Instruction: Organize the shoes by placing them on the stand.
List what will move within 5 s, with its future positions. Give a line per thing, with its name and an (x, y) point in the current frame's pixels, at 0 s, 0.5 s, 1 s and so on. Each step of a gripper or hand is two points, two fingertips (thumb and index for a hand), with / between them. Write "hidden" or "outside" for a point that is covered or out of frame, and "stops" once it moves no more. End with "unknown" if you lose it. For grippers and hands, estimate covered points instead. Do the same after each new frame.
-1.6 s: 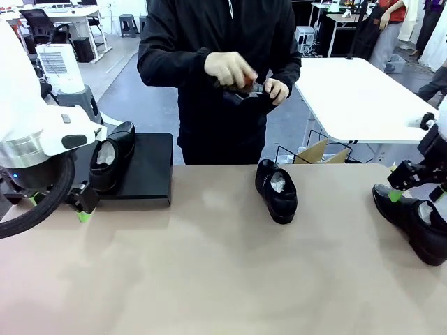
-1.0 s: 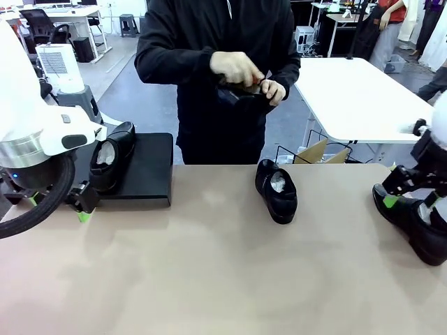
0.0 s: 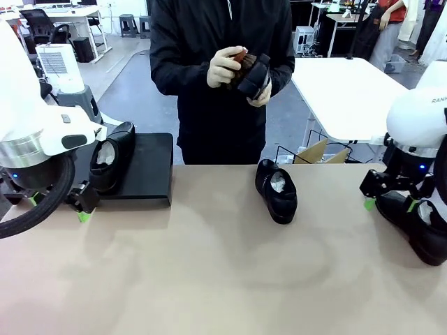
black leather shoe: (415, 224) (415, 224) (415, 224) (415, 224) (415, 224) (414, 223) (413, 222) (412, 221) (411, 219) (415, 213) (418, 209)
black leather shoe: (252, 77) (254, 78) (256, 80) (256, 84) (259, 93) (259, 97) (256, 97) (256, 101) (254, 104) (245, 101) (236, 96)
wooden shoe brush: (239, 65) (239, 66) (240, 67) (242, 68) (241, 71) (237, 73) (233, 73) (230, 79) (228, 83) (226, 86) (234, 80)
hand on the left: (242, 49)/(240, 67) (246, 50)/(243, 67) (251, 51)/(246, 67) (253, 51)/(247, 68) (255, 55)/(248, 70) (253, 58)/(246, 71) (249, 59)/(241, 72) (245, 66)/(237, 79) (242, 71)/(234, 85) (241, 74)/(231, 88) (252, 70)/(243, 82)
hand on the right: (268, 81)/(258, 100) (272, 81)/(259, 99) (275, 81)/(261, 99) (273, 76)/(265, 100) (270, 76)/(249, 100) (268, 82)/(236, 102) (267, 87)/(234, 105) (266, 91)/(237, 110) (262, 93)/(240, 114) (251, 88)/(243, 115) (251, 83)/(247, 114)
robot's right gripper: (406, 210)/(370, 208) (425, 211)/(388, 206) (422, 219)/(386, 214) (421, 220)/(386, 215) (421, 220)/(386, 215) (417, 220)/(384, 215) (410, 220)/(391, 218) (403, 219)/(399, 219) (403, 213)/(399, 212) (413, 194)/(409, 193) (408, 203)/(404, 202)

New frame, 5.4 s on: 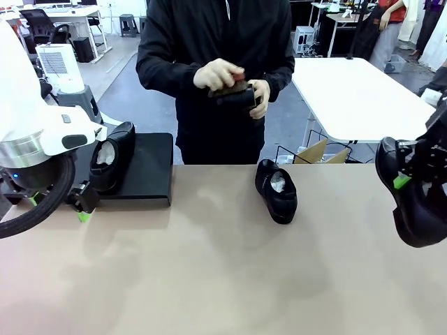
black leather shoe: (413, 193) (412, 202) (368, 214) (328, 228) (303, 249) (278, 269) (263, 283) stops
black leather shoe: (237, 98) (246, 93) (243, 92) (242, 92) (246, 92) (248, 89) (253, 79) (263, 71) (267, 77) (265, 84) (264, 87)
wooden shoe brush: (228, 84) (231, 82) (232, 78) (233, 74) (232, 73) (232, 72) (242, 59) (249, 58) (255, 61) (253, 62) (250, 64)
hand on the left: (244, 70)/(233, 85) (231, 73)/(244, 89) (243, 68)/(243, 81) (250, 64)/(240, 75) (239, 62)/(234, 76) (229, 61)/(229, 77) (244, 48)/(254, 59) (254, 45)/(253, 61) (261, 45)/(258, 60) (261, 46)/(257, 60) (258, 50)/(254, 63)
hand on the right: (249, 83)/(254, 97) (247, 84)/(245, 100) (249, 79)/(247, 105) (252, 76)/(247, 108) (259, 84)/(241, 104) (265, 92)/(235, 99) (267, 87)/(257, 97) (275, 84)/(254, 91) (281, 75)/(249, 85) (279, 77)/(244, 86) (279, 77)/(244, 89)
robot's right gripper: (401, 189)/(396, 187) (401, 195)/(396, 193) (357, 193)/(352, 191) (317, 215)/(312, 214) (304, 242)/(299, 241) (263, 266)/(258, 266) (250, 280)/(246, 279) (250, 283)/(238, 281) (261, 276)/(228, 271) (267, 278)/(224, 272) (267, 278)/(225, 272)

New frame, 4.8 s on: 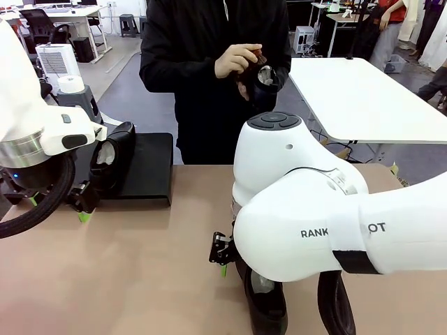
black leather shoe: (264, 88) (264, 86) (264, 84) (265, 90) (267, 97) (268, 103) (266, 102) (264, 102) (263, 99) (267, 91) (271, 95)
wooden shoe brush: (251, 63) (247, 65) (243, 67) (245, 72) (249, 76) (252, 80) (250, 80) (249, 79) (249, 80) (257, 85) (261, 84)
hand on the left: (261, 47)/(256, 61) (254, 54)/(250, 68) (247, 61)/(244, 75) (252, 65)/(248, 78) (260, 68)/(254, 80) (266, 70)/(259, 82) (265, 68)/(258, 80) (263, 66)/(256, 79) (262, 66)/(256, 79) (261, 74)/(265, 88) (269, 73)/(270, 87)
hand on the right: (278, 78)/(241, 87) (281, 74)/(250, 92) (283, 71)/(258, 97) (278, 73)/(265, 96) (272, 77)/(270, 93) (267, 81)/(273, 93) (270, 86)/(264, 98) (273, 91)/(254, 104) (275, 92)/(248, 107) (275, 77)/(258, 103) (277, 80)/(257, 106)
robot's left gripper: (85, 217)/(46, 204) (85, 217)/(46, 204) (85, 217)/(46, 204) (86, 218)/(47, 205) (107, 242)/(61, 233) (163, 275)/(112, 268) (218, 313)/(166, 310) (277, 316)/(228, 305) (276, 300)/(233, 291) (268, 290)/(226, 287) (266, 293)/(233, 293)
robot's right gripper: (267, 278)/(225, 272) (267, 278)/(225, 272) (283, 260)/(237, 254) (360, 222)/(314, 210) (409, 227)/(361, 213) (402, 224)/(354, 212) stops

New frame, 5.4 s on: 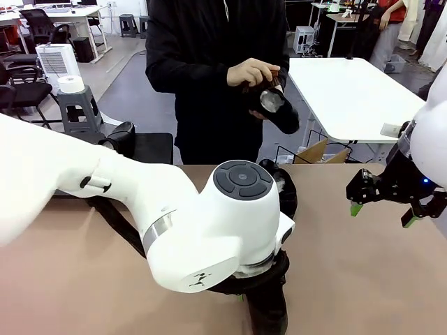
black leather shoe: (262, 282) (262, 282) (220, 254) (178, 225) (175, 222) (150, 169) (146, 147) (148, 144) (152, 148) (152, 151) (153, 163)
black leather shoe: (275, 106) (280, 103) (274, 92) (267, 83) (263, 82) (279, 106) (302, 149) (308, 181) (312, 188) stops
wooden shoe brush: (262, 79) (249, 72) (218, 74) (191, 78) (195, 82) (204, 86) (211, 92) (207, 94) (210, 93) (210, 93) (204, 91)
hand on the left: (279, 68)/(271, 80) (259, 63)/(255, 75) (222, 65)/(221, 77) (190, 69)/(192, 80) (193, 73)/(196, 84) (203, 77)/(206, 90) (211, 83)/(212, 97) (209, 84)/(208, 98) (210, 83)/(210, 98) (211, 83)/(211, 98) (203, 82)/(204, 97)
hand on the right: (281, 91)/(251, 111) (285, 85)/(256, 105) (278, 76)/(251, 97) (269, 68)/(244, 89) (264, 67)/(240, 89) (279, 88)/(266, 109) (294, 130)/(323, 143) (302, 160)/(327, 176) (307, 167)/(330, 183) (309, 166)/(330, 181) (254, 150)/(254, 156)
robot's left gripper: (259, 297)/(243, 296) (251, 297)/(249, 297) (231, 300)/(229, 300) (159, 230)/(157, 230) (157, 229)/(155, 229) (131, 178)/(130, 178) (132, 159)/(130, 159) (136, 157)/(134, 157) (138, 159)/(136, 160) (139, 164)/(138, 164) (142, 164)/(137, 164)

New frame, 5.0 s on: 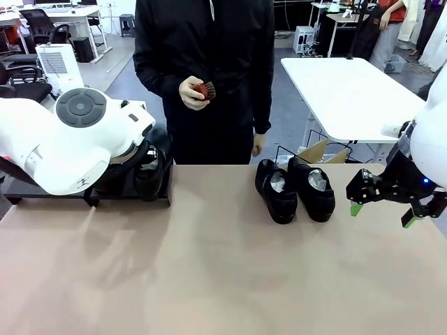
hand on the right: (254, 150)/(254, 156) (252, 154)/(253, 160) (255, 155)/(257, 160) (260, 155)/(264, 159) (260, 156)/(265, 160) stops
robot's left gripper: (142, 164)/(137, 164) (150, 160)/(129, 162) (157, 153)/(125, 155) (157, 154)/(125, 156) (157, 153)/(125, 155) (167, 141)/(134, 142) (181, 194)/(151, 185) (120, 222)/(95, 202) (127, 222)/(101, 204) stops
robot's right gripper: (402, 224)/(355, 212) (402, 224)/(355, 212) (402, 224)/(355, 212) (402, 224)/(355, 212) (402, 224)/(355, 212) (402, 224)/(355, 212) (402, 224)/(355, 212) (402, 224)/(355, 212) (371, 188)/(327, 180) (352, 174)/(310, 168) (334, 172)/(295, 175)

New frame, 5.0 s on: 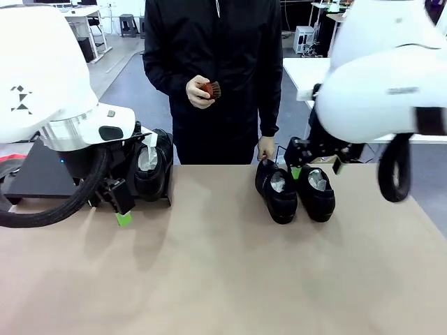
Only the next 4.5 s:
black leather shoe: (277, 191) (277, 191) (277, 191) (277, 191) (276, 191) (272, 191) (268, 191) (265, 209) (256, 233) (236, 252)
robot's right gripper: (334, 172)/(295, 175) (304, 167)/(273, 170) (302, 176)/(279, 177) (300, 192)/(279, 192) (295, 199)/(282, 199) (292, 198)/(291, 198) (287, 192)/(286, 192) (281, 245)/(280, 245) (278, 241)/(277, 241) (249, 274)/(247, 274)

